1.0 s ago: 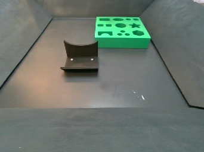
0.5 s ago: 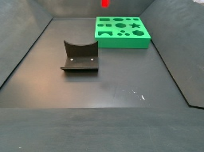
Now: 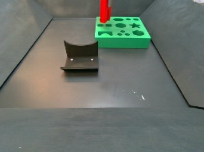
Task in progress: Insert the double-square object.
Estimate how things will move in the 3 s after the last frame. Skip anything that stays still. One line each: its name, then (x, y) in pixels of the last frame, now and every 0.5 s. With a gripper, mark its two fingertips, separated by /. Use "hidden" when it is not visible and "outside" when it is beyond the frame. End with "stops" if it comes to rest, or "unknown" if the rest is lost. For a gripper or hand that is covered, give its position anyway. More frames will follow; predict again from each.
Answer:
red double-square peg: (106, 9) (106, 13) (106, 13) (106, 14) (105, 13) (106, 14) (104, 18)
robot gripper: (110, 7)/(103, 6) (108, 11)/(104, 10) (108, 12)/(106, 11) (106, 13)/(106, 11) (104, 12)/(105, 11) (106, 12)/(106, 11) (103, 17)/(104, 15)

